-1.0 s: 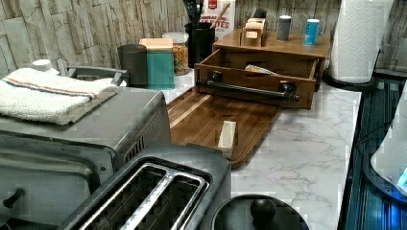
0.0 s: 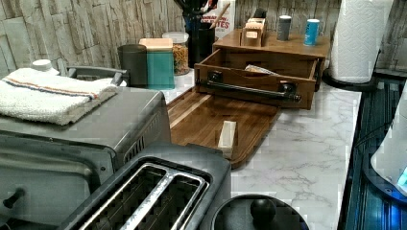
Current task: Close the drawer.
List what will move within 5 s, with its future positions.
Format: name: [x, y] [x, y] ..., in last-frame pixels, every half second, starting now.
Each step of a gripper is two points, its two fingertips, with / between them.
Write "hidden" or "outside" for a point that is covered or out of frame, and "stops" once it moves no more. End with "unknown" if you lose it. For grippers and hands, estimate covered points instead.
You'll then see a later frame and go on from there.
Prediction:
wooden drawer with metal handle: [258, 78] [258, 78] [258, 78] [258, 78] [258, 78] [258, 78] [258, 77] [262, 72] [266, 65] [269, 61] [269, 61]
robot gripper: [196, 42]/[195, 39] [201, 70]/[199, 67] [212, 99]/[211, 96] [230, 122]/[230, 119] [235, 114]/[235, 111] [243, 113]/[243, 110] [242, 109]/[242, 105] [243, 96]/[244, 93] [249, 88]/[249, 85] [252, 82]/[252, 80] [252, 81]/[253, 78]

